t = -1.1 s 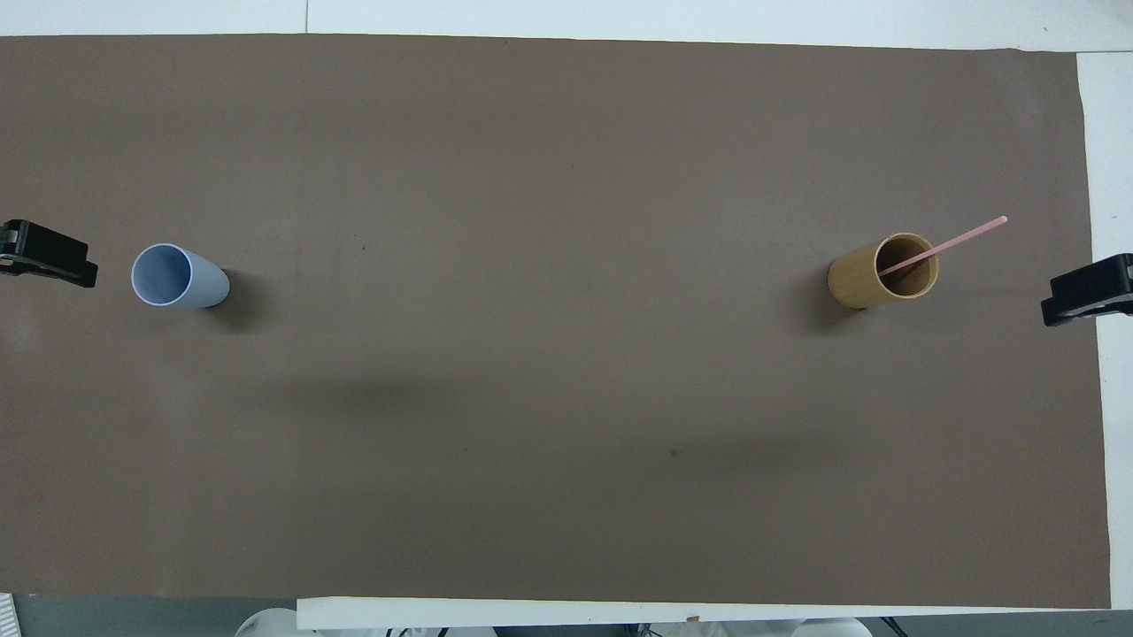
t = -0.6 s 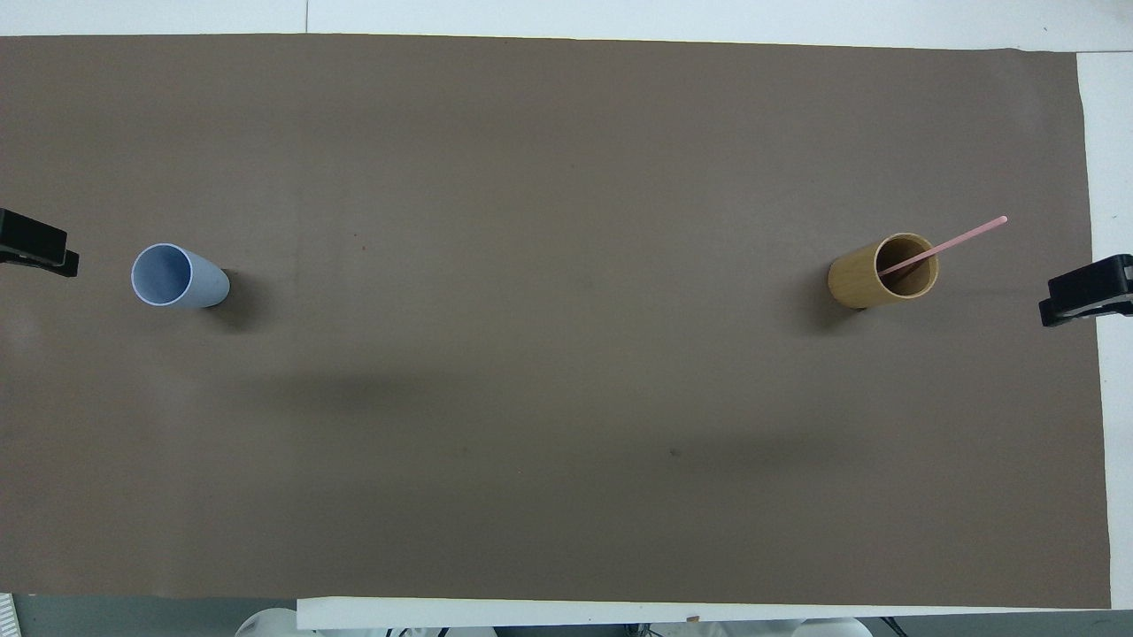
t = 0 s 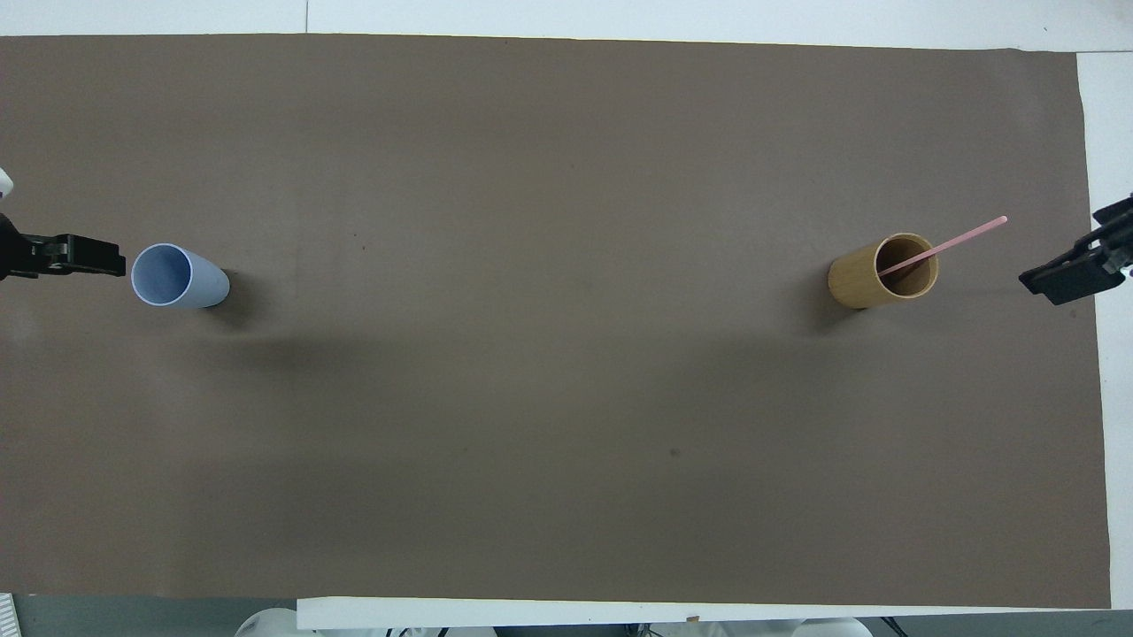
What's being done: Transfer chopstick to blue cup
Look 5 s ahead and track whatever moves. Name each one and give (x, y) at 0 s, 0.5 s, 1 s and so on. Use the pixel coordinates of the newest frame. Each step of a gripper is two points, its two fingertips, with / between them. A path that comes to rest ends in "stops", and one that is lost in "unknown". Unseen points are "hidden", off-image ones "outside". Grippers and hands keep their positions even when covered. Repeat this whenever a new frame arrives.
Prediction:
blue cup: (179, 278) (179, 278) (179, 278) (194, 274) (320, 283) (473, 311) (514, 321) stops
pink chopstick: (935, 250) (935, 250) (935, 250) (935, 250) (935, 250) (960, 257) (996, 275) (920, 293) (748, 288) (597, 298) (580, 318)
robot's left gripper: (114, 264)/(32, 267) (162, 260)/(91, 264) (164, 263)/(108, 266) (151, 274)/(148, 275) (319, 277)/(315, 278) (467, 332)/(463, 333) (492, 326)/(482, 331) (515, 303)/(456, 331) (379, 227)/(302, 260) (100, 201)/outside (89, 224)/outside
robot's right gripper: (1095, 222)/(1027, 280) (1014, 198)/(1009, 275) (966, 193)/(990, 265) (956, 208)/(979, 262) (958, 223)/(969, 249) (978, 234)/(980, 240) (1116, 256)/(1119, 264) (1023, 279)/(1023, 288) (814, 283)/(810, 290) (623, 309)/(619, 315) (625, 324)/(621, 330)

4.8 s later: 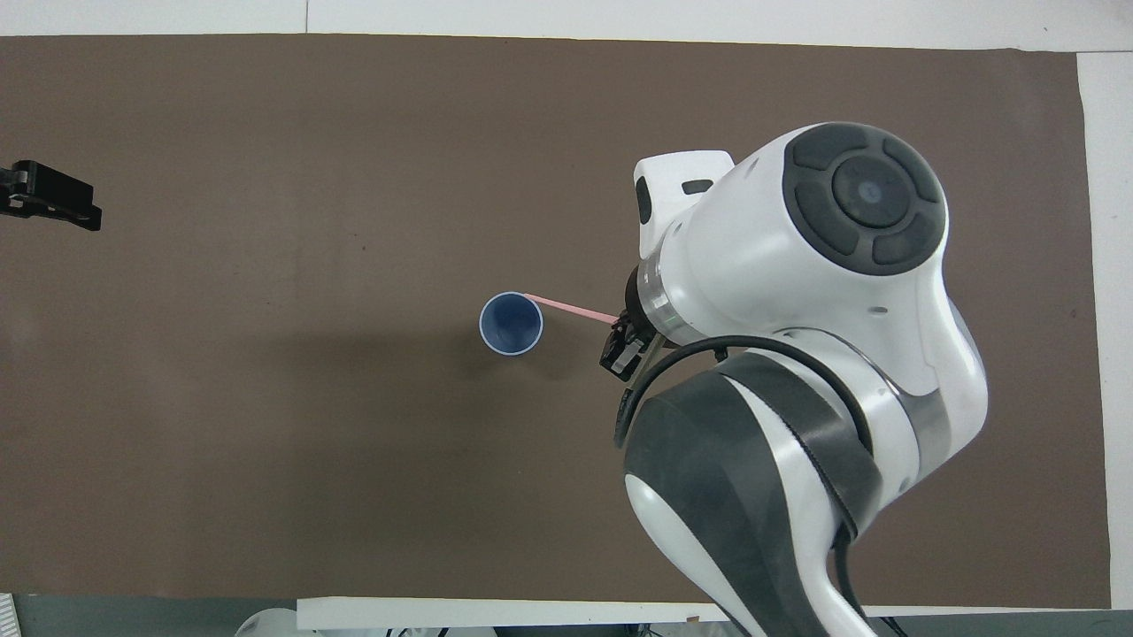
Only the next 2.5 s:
pink chopstick: (584, 311) (575, 328) (562, 334) (557, 338) stops
robot's right gripper: (628, 317)/(624, 323) (614, 328)/(610, 334) (608, 332)/(600, 345) (702, 237)/(642, 294) (903, 192)/(823, 237) outside/(1052, 240)

